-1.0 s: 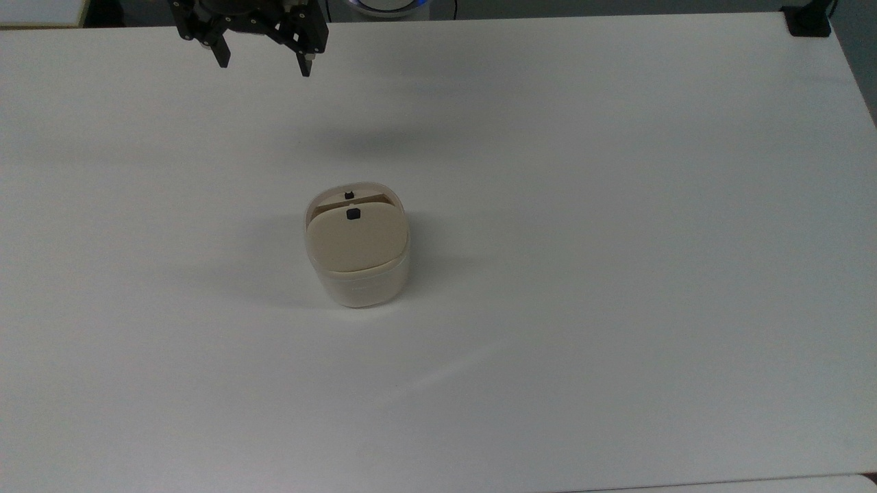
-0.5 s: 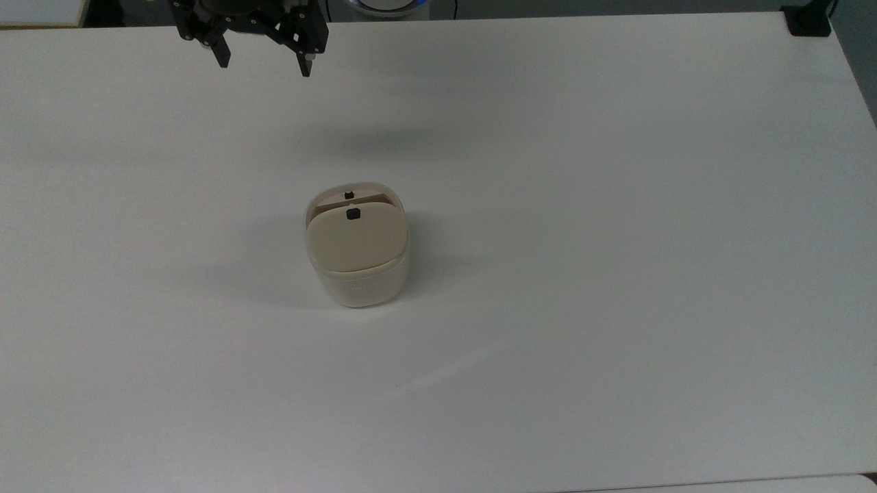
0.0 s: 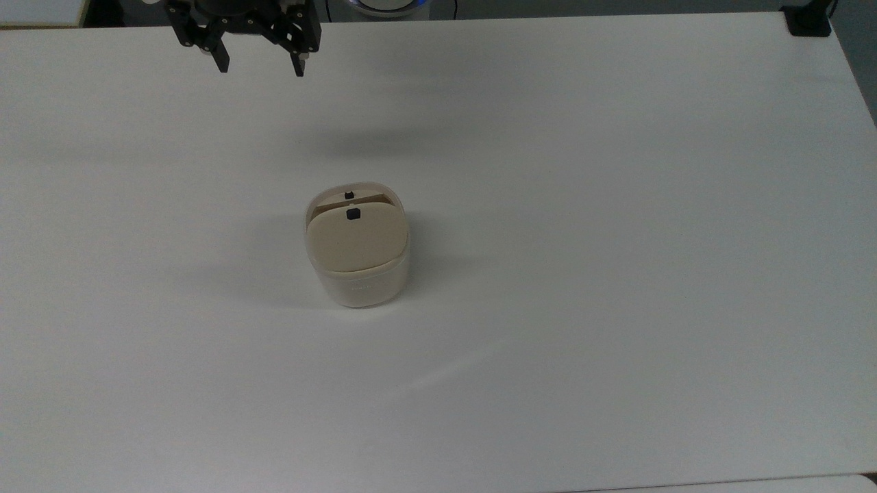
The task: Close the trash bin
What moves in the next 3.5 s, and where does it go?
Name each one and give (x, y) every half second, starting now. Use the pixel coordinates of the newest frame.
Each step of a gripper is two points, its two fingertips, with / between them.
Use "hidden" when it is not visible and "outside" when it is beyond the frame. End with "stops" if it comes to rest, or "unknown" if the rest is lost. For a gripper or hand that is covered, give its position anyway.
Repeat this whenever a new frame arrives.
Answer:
black two-finger gripper: (225, 71)/(299, 75) (269, 106)/(277, 106) (291, 202)/(298, 201) (323, 252)/(330, 251) (344, 241)/(351, 241) (348, 224)/(354, 223) (347, 221)/(354, 220) (343, 210)/(349, 210)

